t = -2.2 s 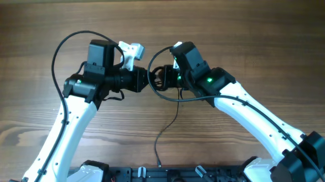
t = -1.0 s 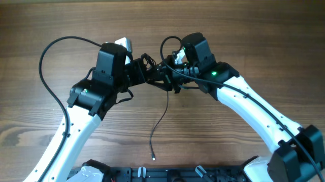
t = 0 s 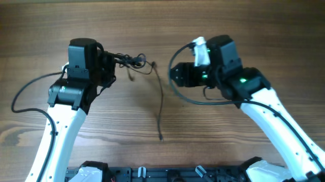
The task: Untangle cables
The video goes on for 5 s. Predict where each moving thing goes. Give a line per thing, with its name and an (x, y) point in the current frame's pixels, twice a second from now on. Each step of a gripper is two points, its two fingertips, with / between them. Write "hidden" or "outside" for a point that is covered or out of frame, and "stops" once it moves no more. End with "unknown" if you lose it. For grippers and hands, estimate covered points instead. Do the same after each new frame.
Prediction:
thin black cable: (146, 76) (153, 88) (150, 70) (166, 63) (184, 72) (188, 82) (198, 79) (201, 76) (201, 78) (185, 67) (171, 59)
black cable with silver plug: (128, 63) (134, 79) (135, 73) (158, 72) (178, 81) (182, 94) (189, 90) (192, 88) (196, 90) (176, 79) (159, 72)
black cable with black plugs: (127, 61) (133, 73) (132, 66) (158, 67) (182, 79) (184, 90) (188, 88) (191, 85) (196, 86) (177, 70) (161, 59)
robot's left gripper: (111, 58)/(111, 58) (123, 78)/(123, 77) (123, 79)/(123, 79) (118, 83)/(116, 77) (161, 65)/(175, 64) (179, 81)/(190, 84) (171, 81)/(171, 81) (168, 70)/(178, 70) (177, 78)/(188, 79) (183, 78)/(184, 78) (144, 60)/(144, 60)
robot's right gripper: (169, 74)/(183, 73) (133, 85)/(145, 77) (128, 60)/(128, 59) (198, 64)/(198, 63) (188, 71)/(188, 72) (192, 80)/(192, 80) (219, 79)/(219, 80) (212, 70)/(212, 71) (208, 71)/(208, 71) (208, 71)/(208, 71) (195, 65)/(209, 71)

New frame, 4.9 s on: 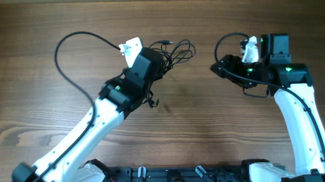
thin black cable: (173, 58) (166, 66) (166, 75) (159, 75) (152, 74) (145, 71) (159, 74) (167, 66) (141, 68) (165, 72) (169, 67)
black cable with silver plug: (160, 71) (154, 75) (149, 74) (142, 80) (137, 82) (133, 78) (147, 80) (154, 67) (136, 68) (156, 66) (159, 67)
black cable with black plugs: (162, 58) (153, 61) (147, 62) (145, 69) (142, 72) (137, 68) (149, 72) (154, 66) (136, 64) (155, 62) (159, 65)
robot's left gripper: (147, 61)/(147, 61) (142, 60)/(142, 60) (126, 58)/(126, 58) (131, 53)/(131, 53) (152, 59)/(152, 59) (135, 54)/(135, 54) (154, 59)/(154, 59) (140, 69)/(140, 69) (140, 59)/(140, 59) (156, 62)/(156, 62) (144, 69)/(145, 69)
robot's right gripper: (210, 67)/(224, 75) (163, 61)/(170, 68) (201, 75)/(201, 75) (189, 58)/(198, 68) (151, 70)/(159, 79) (203, 80)/(204, 82) (153, 70)/(156, 74) (200, 56)/(200, 56) (180, 64)/(188, 71) (160, 65)/(169, 71) (181, 58)/(181, 59)

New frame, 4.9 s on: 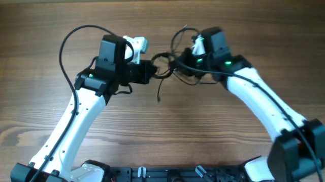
thin black cable: (174, 68) (152, 63) (145, 60) (165, 68) (157, 68) (158, 71) (160, 71) (163, 80) (161, 87) (166, 81) (188, 52)
black cable with silver plug: (162, 68) (146, 64) (141, 63) (147, 68) (164, 73) (161, 75) (161, 75) (163, 83) (158, 88) (164, 83) (185, 56)
black cable with black plugs: (161, 66) (151, 61) (145, 58) (158, 61) (154, 61) (150, 65) (150, 66) (157, 75) (157, 81) (163, 75) (179, 61)
robot's left gripper: (158, 68)/(158, 68) (110, 65)/(110, 65) (139, 51)/(140, 51) (123, 69)/(123, 69) (148, 57)/(148, 57) (150, 58)/(150, 58) (113, 66)/(113, 66) (141, 35)/(142, 36) (104, 83)/(121, 67) (106, 84)/(122, 64) (115, 85)/(130, 66)
robot's right gripper: (170, 65)/(171, 65) (195, 56)/(200, 60) (171, 64)/(189, 76) (215, 69)/(215, 69) (177, 58)/(187, 70) (155, 64)/(156, 68) (185, 63)/(190, 69) (196, 57)/(208, 60) (171, 77)/(191, 76) (134, 113)/(145, 102) (190, 22)/(190, 22)

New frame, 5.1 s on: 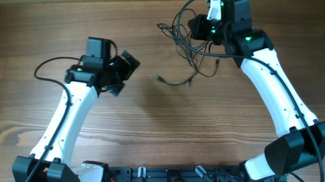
thin black cable: (192, 47) (194, 49) (194, 45) (194, 45) (196, 47) (176, 56) (165, 67) (164, 82) (152, 94) (136, 94) (120, 94)
black cable with silver plug: (189, 51) (187, 53) (187, 51) (186, 51) (185, 54) (121, 73) (78, 93) (87, 95) (107, 90) (105, 93) (103, 96)
black cable with black plugs: (182, 58) (179, 62) (180, 58) (180, 58) (180, 61) (139, 74) (112, 81) (118, 81) (127, 82) (128, 84) (129, 86)
robot's left gripper: (124, 83)/(139, 63) (162, 66)/(169, 44) (167, 70)/(182, 59) (178, 58)/(192, 42) (173, 49)/(177, 43) (116, 63)/(116, 63) (73, 78)/(73, 78) (113, 66)/(113, 66) (126, 68)/(126, 68) (120, 66)/(120, 66) (112, 65)/(112, 65)
robot's right gripper: (189, 24)/(189, 24) (187, 32)/(187, 32) (200, 13)/(200, 13) (199, 23)/(199, 23) (195, 31)/(195, 31) (272, 40)/(272, 40) (317, 74)/(318, 75) (262, 46)/(262, 47) (166, 66)/(166, 66) (128, 85)/(130, 85) (119, 82)/(130, 82)

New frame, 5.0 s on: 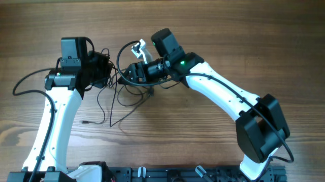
thin black cable: (120, 94) (176, 72) (194, 72) (199, 73) (201, 73) (274, 58) (298, 77) (308, 79) (309, 81) (305, 84) (312, 93)
black cable with silver plug: (103, 96) (144, 82) (169, 83) (172, 86) (172, 86) (167, 83) stops
black cable with black plugs: (129, 86) (151, 74) (165, 72) (168, 72) (170, 72) (160, 76) stops
robot's left gripper: (112, 65)/(112, 65) (108, 76)/(109, 72) (124, 63)/(135, 53) (183, 63)/(192, 46) (191, 63)/(195, 54) (141, 84)/(141, 84) (142, 84)/(142, 84) (141, 84)/(143, 82) (145, 84)/(147, 83) stops
robot's right gripper: (119, 82)/(130, 82) (142, 81)/(143, 81) (197, 47)/(197, 47) (200, 46)/(200, 46) (197, 50)/(197, 50) (308, 31)/(308, 32) outside outside (251, 32)/(275, 38) (283, 64)/(286, 66) outside

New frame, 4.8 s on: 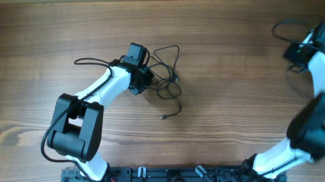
thin black cable: (305, 85) (322, 106) (322, 99) (311, 91) (310, 90) (310, 88) (310, 89) (312, 94) (314, 98) (314, 101) (313, 101)
black cable with silver plug: (168, 83) (168, 83) (168, 83) (170, 83) (171, 86) (189, 78) (259, 38) (271, 40) (282, 42) (289, 43) hidden
black cable with black plugs: (160, 76) (160, 76) (160, 76) (164, 75) (160, 75) (148, 77) (118, 87) (125, 90) (131, 92) (135, 94) (135, 94)
robot's left gripper: (147, 85)/(149, 83) (147, 85)/(149, 83) (147, 85)/(149, 83) (163, 73)/(165, 72) (148, 65)/(148, 65) (112, 87)/(112, 87) (82, 94)/(82, 94) (108, 84)/(108, 83) (113, 81)/(113, 81) (113, 81)/(113, 81) (110, 79)/(110, 79)
robot's right gripper: (292, 56)/(293, 56) outside outside (278, 45)/(287, 60) (175, 61)/(190, 61) (213, 50)/(213, 50) outside outside outside (303, 13)/(303, 13) outside

